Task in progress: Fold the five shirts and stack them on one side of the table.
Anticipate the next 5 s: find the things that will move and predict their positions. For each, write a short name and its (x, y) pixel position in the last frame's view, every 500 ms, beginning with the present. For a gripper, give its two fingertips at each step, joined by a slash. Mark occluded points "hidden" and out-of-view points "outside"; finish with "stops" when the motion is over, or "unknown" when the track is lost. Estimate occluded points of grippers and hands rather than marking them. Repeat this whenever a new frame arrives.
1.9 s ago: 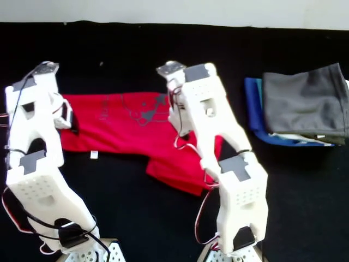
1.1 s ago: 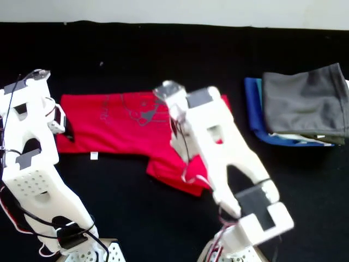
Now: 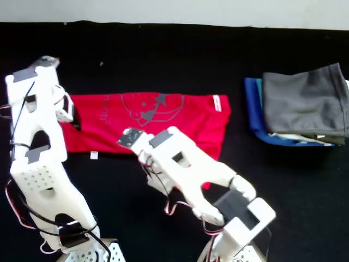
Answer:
red shirt: (150, 132) (150, 132) (151, 131) (148, 124) (146, 119) (146, 119) (146, 119) (145, 120) (127, 123) (95, 129) (88, 129)
left gripper: (80, 129)/(77, 130) (85, 134)/(82, 135) (86, 134)/(83, 135) (86, 132)/(83, 133) (86, 131)/(83, 132) (85, 131)/(82, 132) (80, 121)/(77, 122) (76, 117)/(74, 118) (56, 123)/(53, 125) (23, 126)/(20, 127) (50, 113)/(47, 114)
right gripper: (161, 186)/(175, 175) (169, 177)/(173, 175) (175, 165)/(179, 163) (185, 133)/(189, 131) (194, 106)/(198, 104) (190, 107)/(202, 102) (199, 124)/(211, 119) (212, 138)/(225, 133) (224, 144)/(236, 140) (223, 147)/(235, 144) (219, 155)/(229, 152)

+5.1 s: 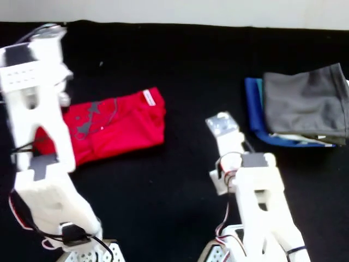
red shirt: (92, 127) (113, 121) (126, 119) (127, 121) (129, 122) (131, 122) (130, 123) (128, 124) stops
left gripper: (65, 110)/(62, 111) (116, 109)/(112, 109) (146, 106)/(139, 106) (138, 112)/(130, 111) (137, 112)/(134, 111) (108, 113)/(104, 113) (86, 120)/(83, 120) (90, 122)/(86, 123) (93, 125)/(89, 126) (68, 126)/(64, 127) (55, 150)/(52, 152)
right gripper: (218, 158)/(227, 154) (217, 164)/(226, 161) (216, 168)/(225, 164) (216, 168)/(225, 164) (216, 168)/(225, 164) (216, 168)/(225, 164) (212, 156)/(221, 153) (203, 137)/(215, 133) (195, 118)/(209, 114) (161, 107)/(178, 102) (145, 103)/(163, 99)

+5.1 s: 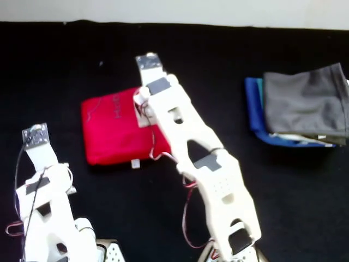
red shirt: (127, 126) (127, 124) (127, 123) (138, 120) (152, 117) (152, 118) (155, 118) (181, 111) (251, 89) (271, 89) (292, 90)
right gripper: (143, 103)/(161, 98) (146, 101)/(156, 99) (150, 99)/(155, 97) (161, 93)/(166, 92) (169, 90)/(178, 88) (160, 93)/(174, 91) (170, 93)/(174, 92) (197, 83)/(201, 83) (258, 60)/(262, 60) (286, 64)/(291, 64) (315, 68)/(319, 69)

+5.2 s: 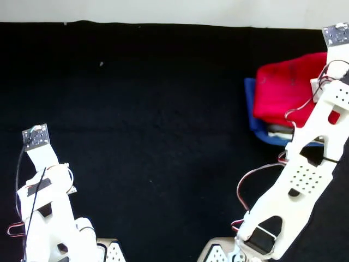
red shirt: (300, 90) (309, 88) (316, 84) (317, 86) (317, 87) (317, 89) (314, 97) (312, 99) stops
left gripper: (55, 157)/(51, 158) (54, 157)/(51, 158) (54, 157)/(51, 158) (54, 157)/(50, 158) (53, 157)/(50, 158) (53, 157)/(50, 158) (53, 157)/(50, 158) (53, 157)/(49, 158) (48, 150)/(45, 151) (45, 154)/(42, 156) (56, 164)/(53, 165)
right gripper: (326, 69)/(330, 70) (334, 73)/(339, 74) (339, 71)/(344, 73) (333, 69)/(346, 71) (311, 71)/(326, 74) (287, 80)/(301, 83) (294, 100)/(308, 104) (290, 97)/(304, 100) (257, 111)/(272, 112) (237, 163)/(254, 163) (232, 176)/(247, 175)

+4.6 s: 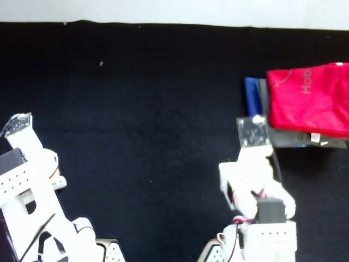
left gripper: (46, 157)/(43, 158) (59, 165)/(55, 167) (72, 172)/(68, 173) (83, 172)/(80, 173) stops
right gripper: (234, 174)/(251, 172) (232, 177)/(246, 175) (230, 179)/(242, 178) stops

